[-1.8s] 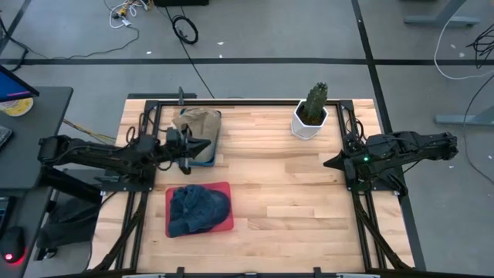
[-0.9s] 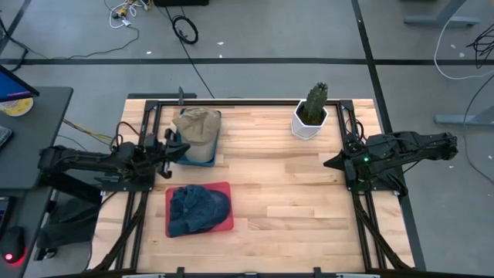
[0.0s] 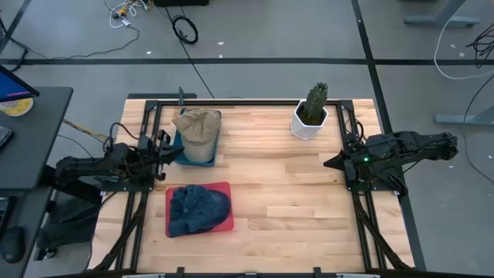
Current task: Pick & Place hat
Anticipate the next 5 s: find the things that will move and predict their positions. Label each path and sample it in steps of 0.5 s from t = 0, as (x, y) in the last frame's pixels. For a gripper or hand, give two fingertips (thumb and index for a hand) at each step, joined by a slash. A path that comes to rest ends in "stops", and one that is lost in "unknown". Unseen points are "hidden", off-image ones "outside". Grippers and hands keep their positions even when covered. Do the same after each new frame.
robot's left gripper: (184, 148)/(184, 148) (192, 159)/(192, 159) (193, 164)/(193, 164) stops
robot's right gripper: (323, 165)/(324, 165) (324, 165)/(324, 165) (324, 165)/(324, 165) (323, 166)/(323, 165) (317, 162)/(317, 162) (321, 151)/(321, 151) (317, 150)/(317, 150) (317, 150)/(317, 150) (316, 155)/(316, 155) (312, 167)/(312, 167) (309, 163)/(309, 163)

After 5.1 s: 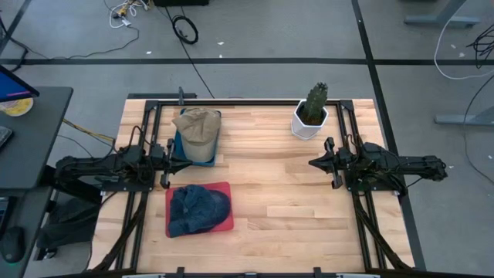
human hand: outside outside outside outside outside (1, 244)/(15, 228) (0, 247)/(15, 232) (0, 247)/(15, 233) (1, 244)/(17, 237) stops

